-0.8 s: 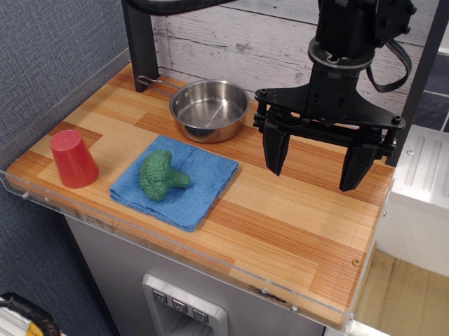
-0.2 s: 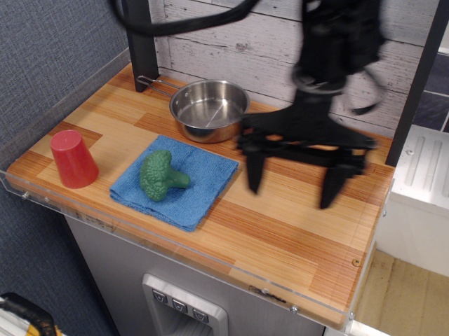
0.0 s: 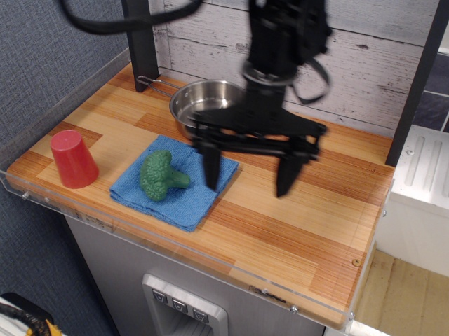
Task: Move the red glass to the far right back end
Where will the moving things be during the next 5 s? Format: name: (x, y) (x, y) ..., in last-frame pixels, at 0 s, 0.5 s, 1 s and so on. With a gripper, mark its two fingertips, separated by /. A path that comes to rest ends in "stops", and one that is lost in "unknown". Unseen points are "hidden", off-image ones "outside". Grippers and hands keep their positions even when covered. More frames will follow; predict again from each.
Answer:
red plastic cup: (74, 160) (74, 160) (74, 159) (72, 159) (70, 158) (69, 158) (65, 156) (69, 137) (151, 109) (244, 105) (307, 132)
black robot gripper: (212, 189)/(281, 197) (121, 176)/(186, 174) (62, 167)/(123, 160) (49, 163)/(108, 156) (37, 160)/(93, 153) (36, 166)/(90, 159) (40, 167)/(86, 160) (45, 147)/(91, 143) (125, 115)/(171, 117) (218, 109)/(262, 116) (280, 134)/(321, 146)

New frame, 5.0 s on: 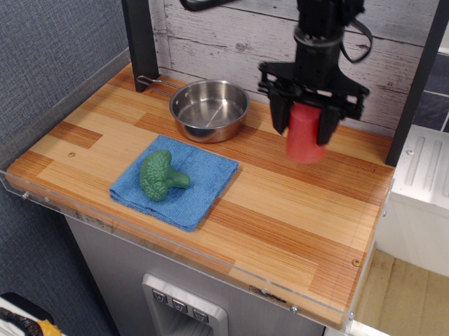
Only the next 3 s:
red plastic cup: (307, 132) (330, 156) (338, 165) (340, 169) stops
black robot gripper: (280, 134)/(321, 146) (304, 156)/(344, 170) (307, 162)/(353, 180) (308, 155)/(360, 175) (281, 128)/(336, 145) (247, 99)/(305, 110) (229, 82)/(287, 90)

